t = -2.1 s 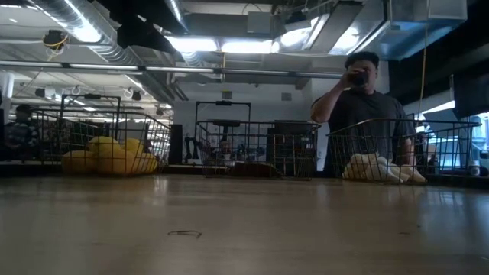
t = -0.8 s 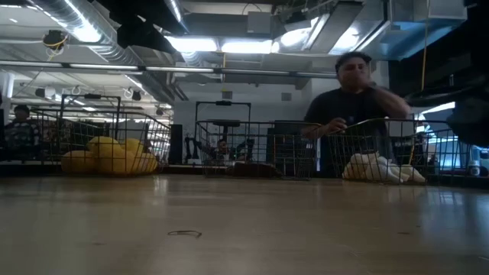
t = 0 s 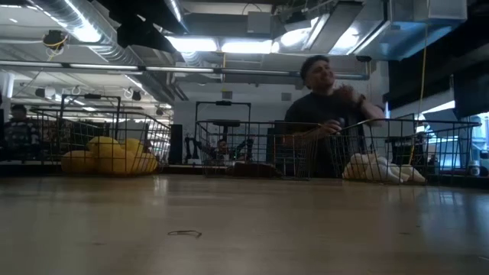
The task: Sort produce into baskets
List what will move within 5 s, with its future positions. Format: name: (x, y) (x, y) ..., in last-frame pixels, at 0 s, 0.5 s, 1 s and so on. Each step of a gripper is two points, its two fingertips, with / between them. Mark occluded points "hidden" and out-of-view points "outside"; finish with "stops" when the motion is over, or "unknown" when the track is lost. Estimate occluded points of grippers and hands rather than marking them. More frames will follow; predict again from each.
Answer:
reddish-brown sweet potato: hidden hidden hidden hidden hidden hidden hidden hidden (449, 110) (342, 69) (291, 78)
robot's left gripper: (176, 51)/(183, 34) (178, 50)/(182, 28) (181, 49)/(185, 27) (181, 48)/(186, 27) (181, 48)/(185, 27) (182, 48)/(186, 27) (184, 44)/(188, 22) (183, 46)/(187, 25) (183, 45)/(187, 24) (183, 44)/(186, 22) (185, 42)/(189, 19)
robot's right gripper: outside outside outside outside outside outside outside outside (486, 118)/(470, 118) (324, 59)/(322, 60) (282, 72)/(284, 74)

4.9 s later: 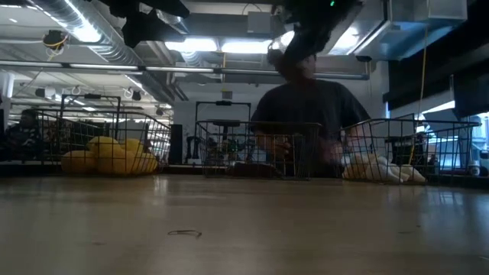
reddish-brown sweet potato: (293, 73) (283, 101) (279, 124) (278, 143) (280, 155) (283, 170) stops
robot's left gripper: (185, 40)/(188, 17) (188, 44)/(191, 22) (188, 46)/(192, 24) (188, 46)/(192, 25) (188, 46)/(192, 25) (189, 45)/(193, 25) (195, 46)/(200, 29) (196, 31)/(196, 26) (188, 8)/(188, 6) (155, 18)/(155, 18) (133, 43)/(132, 42)
robot's right gripper: (283, 64)/(285, 66) (276, 95)/(279, 95) (269, 123)/(272, 122) (267, 141)/(271, 141) (269, 143)/(275, 142) (275, 108)/(282, 108) (310, 46)/(311, 53) (346, 25)/(345, 31) (364, 36)/(363, 41) (368, 27)/(366, 32) (367, 31)/(366, 32)

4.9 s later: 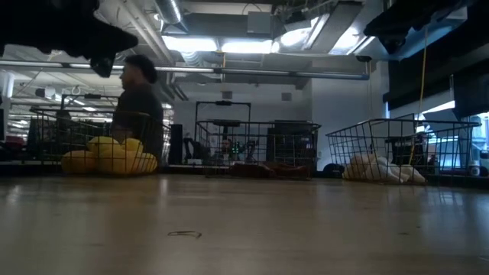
robot's left gripper: (137, 40)/(137, 39) (123, 51)/(123, 50) (120, 53)/(120, 52) (121, 58)/(121, 57) (122, 55)/(121, 55) (122, 55)/(121, 55) (119, 48)/(119, 48) (119, 56)/(119, 56) stops
robot's right gripper: (368, 28)/(365, 32) (363, 33)/(363, 33) (370, 55)/(370, 55) (373, 95)/(373, 95) (375, 88)/(375, 88) stops

